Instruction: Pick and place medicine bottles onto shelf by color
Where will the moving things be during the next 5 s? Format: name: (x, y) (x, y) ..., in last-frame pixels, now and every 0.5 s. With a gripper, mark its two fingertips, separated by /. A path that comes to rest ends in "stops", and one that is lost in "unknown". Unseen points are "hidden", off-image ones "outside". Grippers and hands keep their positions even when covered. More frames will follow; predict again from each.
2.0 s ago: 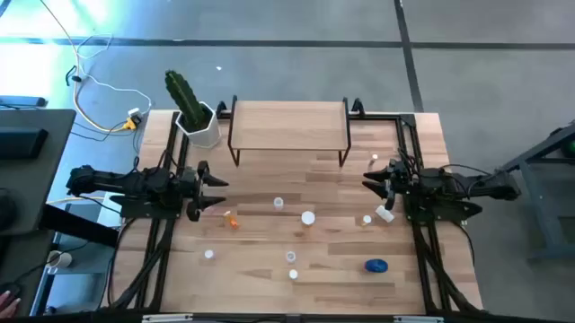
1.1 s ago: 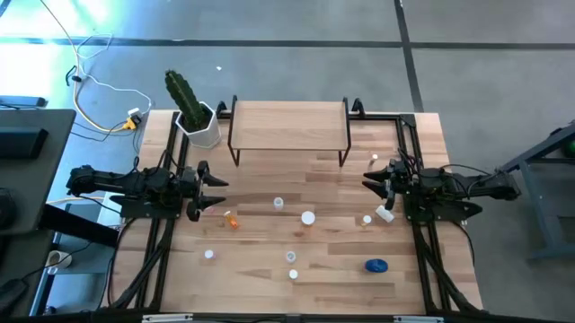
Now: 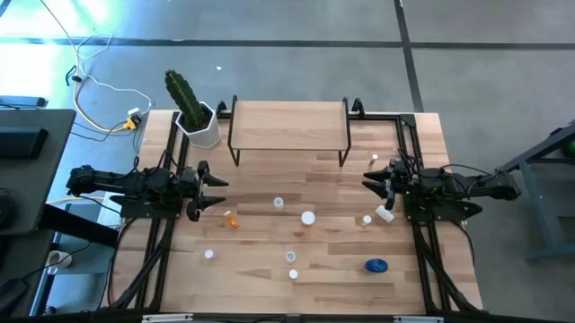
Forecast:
robot's right gripper: (361, 182)/(363, 175) (361, 182)/(363, 175) (361, 182)/(363, 175) (361, 182)/(363, 175) (361, 182)/(363, 175) (361, 182)/(363, 175) (363, 175)/(364, 171) (365, 174)/(365, 166) (372, 164)/(372, 154) (361, 171)/(365, 158) (339, 191)/(343, 177)

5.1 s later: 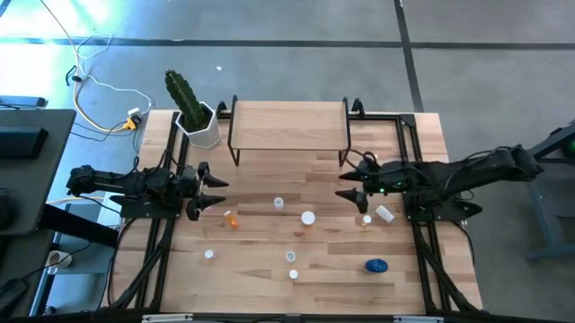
large orange pill bottle with white cap: (308, 220) (308, 220) (308, 220) (308, 220) (308, 220) (308, 220) (307, 220) (305, 211) (307, 185) (316, 143) (332, 107)
robot's right gripper: (334, 193)/(337, 179) (318, 204)/(320, 189) (303, 211)/(305, 194) (301, 221)/(303, 204) (305, 224)/(307, 208) (306, 228)/(307, 212) (306, 225)/(307, 215) (304, 221)/(306, 210) (301, 189)/(306, 180) (314, 145)/(320, 137) (329, 109)/(337, 102)

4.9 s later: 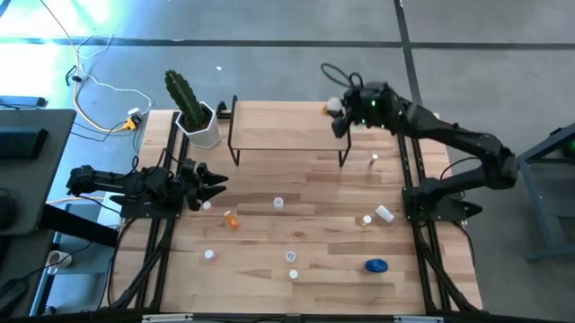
robot's left gripper: (228, 180)/(227, 188) (228, 179)/(227, 187) (228, 180)/(227, 187) (228, 180)/(227, 187) (228, 178)/(227, 186) (222, 170)/(218, 179) (219, 175)/(219, 188) (217, 190)/(218, 204) (207, 204)/(209, 217) (201, 200)/(206, 213) (201, 198)/(208, 211)
robot's right gripper: (328, 111)/(335, 104) (329, 112)/(337, 106) (328, 116)/(335, 110) (327, 117)/(337, 109) (325, 104)/(337, 95) (327, 98)/(339, 90) stops

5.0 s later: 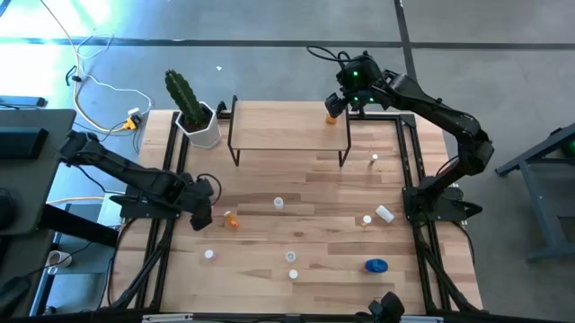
small pink bottle with white cap: hidden hidden hidden hidden hidden hidden (234, 194) (237, 159) (234, 127) hidden hidden
robot's left gripper: (201, 198)/(208, 211) (199, 198)/(209, 209) (202, 199)/(209, 208) (202, 204)/(207, 209) (203, 204)/(206, 208) (210, 204)/(213, 208) (226, 191)/(229, 196) (235, 158)/(237, 164) (239, 109)/(243, 115) (239, 106)/(243, 111) (236, 113)/(241, 117)

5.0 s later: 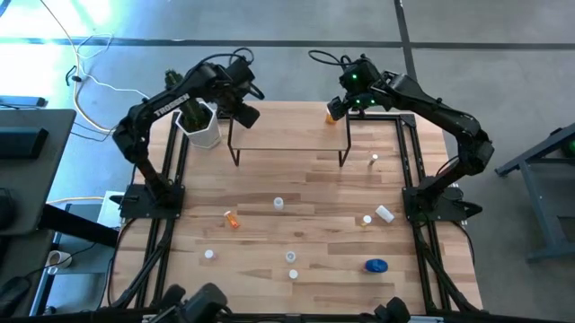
robot's left gripper: (236, 113)/(241, 117) (234, 118)/(239, 121) (237, 121)/(242, 125) (240, 124)/(244, 128) (239, 124)/(243, 129) (239, 124)/(243, 129) (239, 123)/(244, 130) (237, 123)/(242, 130) (231, 120)/(236, 127) (244, 135)/(249, 142) (248, 155)/(251, 163)
robot's right gripper: (332, 106)/(346, 99) (332, 106)/(346, 99) (332, 106)/(345, 98) (332, 106)/(345, 98) (332, 106)/(345, 98) (332, 106)/(345, 98) (332, 106)/(345, 98) (330, 105)/(343, 97) (324, 113)/(335, 105) (315, 131)/(323, 121) (308, 159)/(314, 146)

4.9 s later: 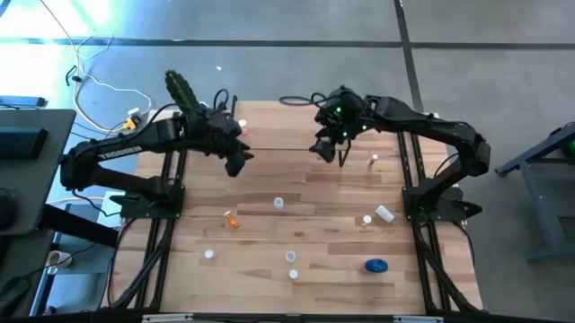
white medicine bottle: (279, 204) (279, 204) (279, 204) (279, 204) (278, 201) (277, 197) (276, 194) (282, 157) (301, 106) (316, 82) (314, 90)
robot's left gripper: (250, 150)/(253, 157) (237, 168)/(239, 176) (234, 177)/(235, 186) (232, 180)/(233, 188) (232, 178)/(233, 187) (232, 178)/(233, 187) (232, 174)/(234, 183) (232, 169)/(234, 177) (235, 152)/(239, 160) (233, 139)/(238, 147) (231, 132)/(236, 140)
robot's right gripper: (309, 152)/(316, 140) (296, 187)/(300, 173) (277, 205)/(280, 188) (273, 210)/(276, 193) (274, 209)/(279, 194) (276, 208)/(278, 201) (273, 200)/(276, 194) (277, 158)/(280, 152) (302, 104)/(306, 99) (315, 79)/(320, 73) (311, 87)/(315, 82)

